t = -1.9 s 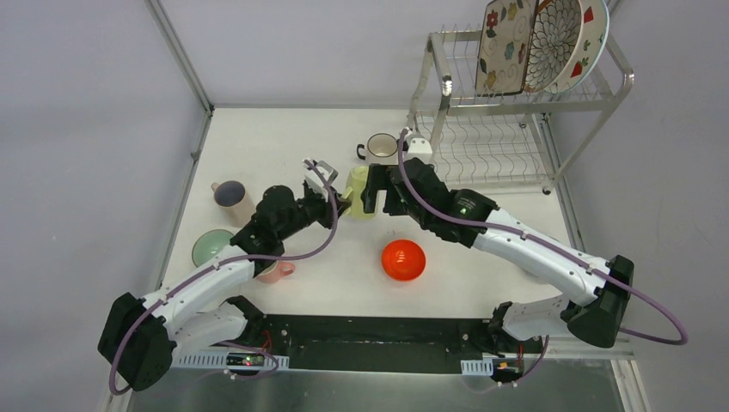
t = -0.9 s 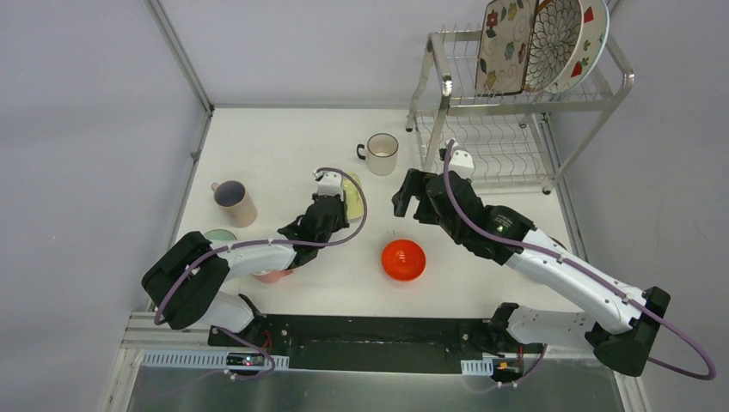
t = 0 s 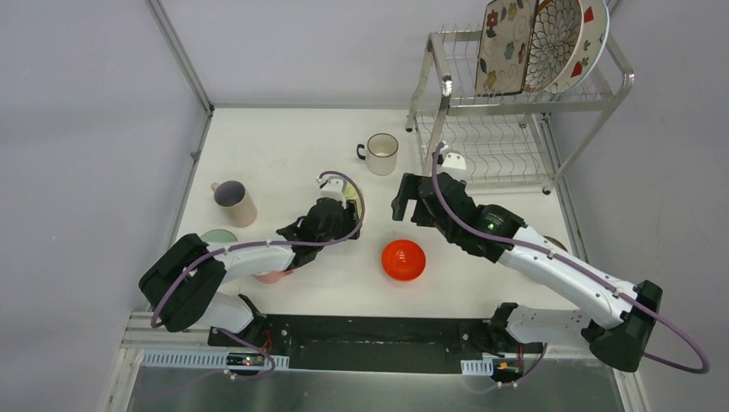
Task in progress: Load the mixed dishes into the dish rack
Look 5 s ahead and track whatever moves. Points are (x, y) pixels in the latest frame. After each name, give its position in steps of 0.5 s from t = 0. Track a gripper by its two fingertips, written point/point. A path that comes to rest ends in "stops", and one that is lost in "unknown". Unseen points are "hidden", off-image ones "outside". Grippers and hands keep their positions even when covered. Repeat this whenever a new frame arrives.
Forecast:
yellow-green mug: (350, 204) (350, 204) (350, 204) hidden hidden (351, 199) (365, 192) (409, 184) (460, 177) (490, 164) (501, 154)
robot's left gripper: (345, 219)/(360, 221) (307, 175)/(338, 185) (246, 176)/(288, 187) (236, 181)/(279, 191) stops
robot's right gripper: (395, 202)/(429, 205) (377, 206)/(406, 208) (351, 216)/(373, 215) (341, 222)/(357, 220) (340, 221)/(349, 220) (344, 221)/(348, 220) (359, 217)/(363, 215) (389, 210)/(393, 209) (447, 203)/(451, 203) (476, 185)/(480, 186) (484, 173)/(488, 174)

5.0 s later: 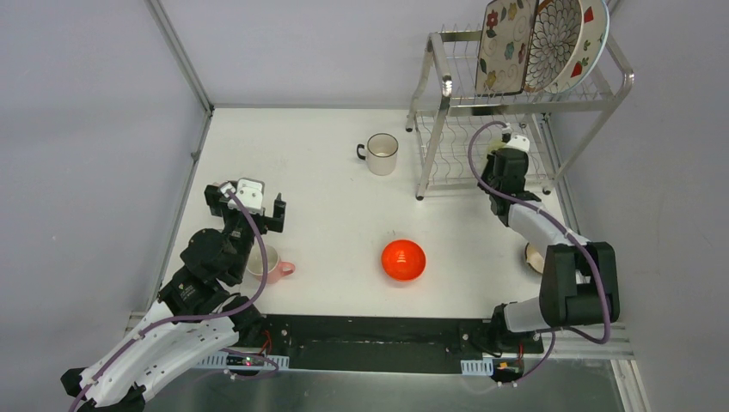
yellow-green mug: (501, 154) (513, 144) (523, 134) (522, 130) (522, 128) (522, 127) (522, 127) hidden (522, 127) stops
robot's left gripper: (235, 180)/(278, 191) (237, 180)/(279, 191) (237, 182)/(279, 193) (243, 181)/(283, 194) (244, 181)/(284, 194) (244, 181)/(284, 194) (245, 181)/(285, 194) (246, 180)/(286, 194) (250, 181)/(289, 196) (252, 181)/(292, 197) (282, 178)/(316, 198)
robot's right gripper: (486, 173)/(489, 174) (495, 164)/(499, 165) (505, 149)/(508, 150) (507, 137)/(514, 139) (505, 143)/(517, 148) (511, 142)/(515, 144) (509, 137)/(517, 140) (502, 143)/(515, 150) (483, 151)/(494, 165) (470, 175)/(476, 192) (466, 196)/(478, 208)

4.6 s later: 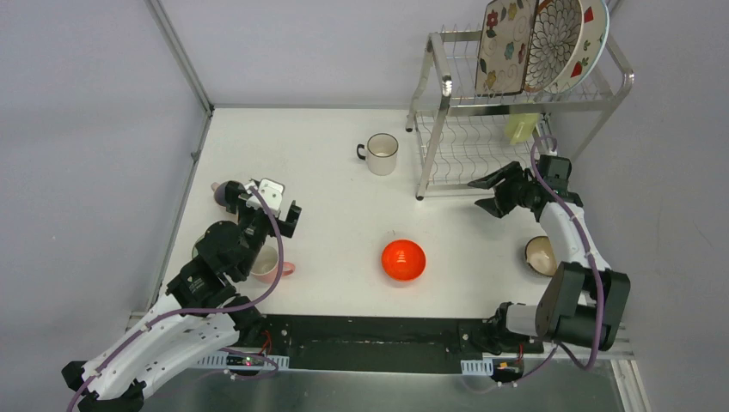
white ribbed mug with black handle: (380, 154) (380, 154) (380, 154) (380, 154) (380, 154) (380, 154) (371, 161) (362, 166) (357, 161) (357, 153) (352, 150)
robot's left gripper: (254, 182)/(293, 198) (299, 169)/(330, 192) (368, 154)/(386, 176) (383, 153)/(392, 169) (382, 146)/(389, 162) (384, 146)/(390, 162) (384, 161)/(385, 163) (375, 172)/(376, 173) (367, 149)/(368, 150) (360, 139)/(362, 139) (350, 141)/(351, 141)
robot's right gripper: (470, 184)/(476, 200) (464, 206)/(478, 215) (456, 230)/(472, 235) (462, 223)/(478, 227) (466, 225)/(483, 229) (466, 226)/(483, 231) (463, 224)/(479, 229) (455, 224)/(470, 230) (444, 218)/(457, 223) (408, 218)/(422, 221) (355, 207)/(368, 208)

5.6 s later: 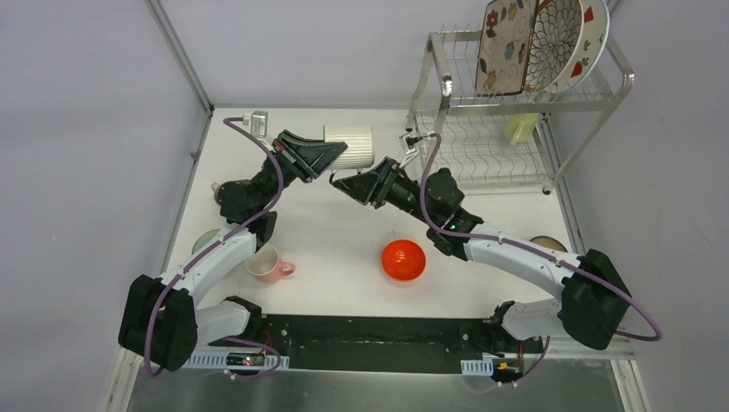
white ribbed mug with black handle: (349, 149) (345, 147) (343, 145) (341, 145) (351, 154) (385, 174) (426, 197) (455, 184) (476, 169) (484, 156) (493, 149)
robot's left gripper: (343, 140)/(343, 141) (341, 139)/(340, 140) (337, 139)/(337, 140) (335, 140)/(335, 140) (333, 149)/(333, 156) (324, 162)/(338, 178) (292, 168)/(321, 192) (275, 183)/(307, 202) stops
robot's right gripper: (334, 182)/(341, 182) (327, 176)/(330, 176) (327, 174)/(329, 174) (326, 173)/(326, 174) (334, 181)/(335, 182) (364, 193)/(366, 194) (414, 222)/(417, 223) (448, 210)/(452, 211) (464, 199)/(468, 199) (477, 181)/(481, 182) (490, 177)/(493, 177)

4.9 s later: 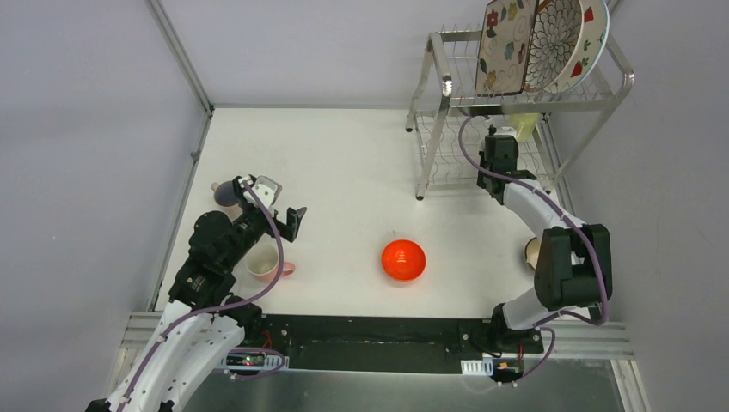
white ribbed mug with black handle: (493, 149) hidden hidden (500, 135) (496, 133) (496, 134) (493, 131) stops
robot's right gripper: (488, 177)/(492, 178) (497, 172)/(501, 173) (495, 161)/(499, 161) (494, 151)/(500, 152) (496, 151)/(504, 152) (497, 154)/(501, 155) (497, 148)/(500, 148) (494, 142)/(499, 143) (492, 154)/(500, 155) (480, 161)/(487, 165) (462, 174)/(467, 182)

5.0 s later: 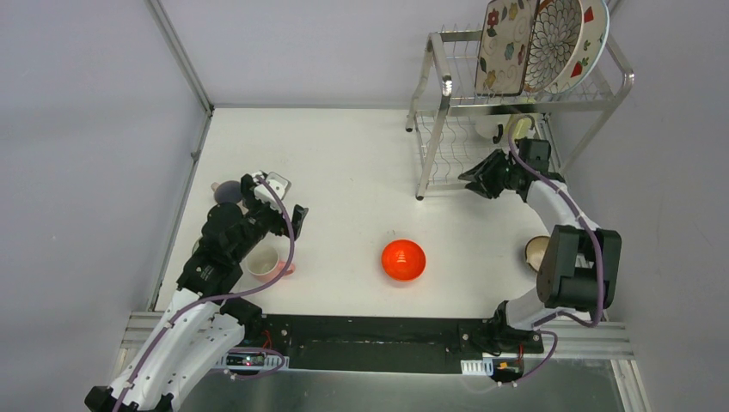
pink mug: (268, 264) (268, 264) (268, 264) (268, 264) (268, 264) (268, 264) (268, 264) (268, 262) (268, 258) (268, 254) (291, 231)
robot's left gripper: (275, 187)/(307, 206) (279, 191)/(310, 208) (252, 213)/(287, 209) (239, 240)/(267, 219) (247, 258)/(266, 235) (252, 254)/(268, 236) (256, 257)/(269, 243) (262, 254)/(268, 246) (267, 250)/(267, 249) (271, 238)/(272, 237) (290, 217)/(291, 216)
robot's right gripper: (461, 176)/(466, 184) (452, 210)/(457, 217) (434, 227)/(443, 231) (433, 230)/(443, 233) (432, 231)/(442, 234) (432, 229)/(443, 232) (432, 229)/(442, 233) (432, 228)/(442, 232) (431, 228)/(442, 232) (429, 228)/(439, 231) (410, 220)/(419, 224)

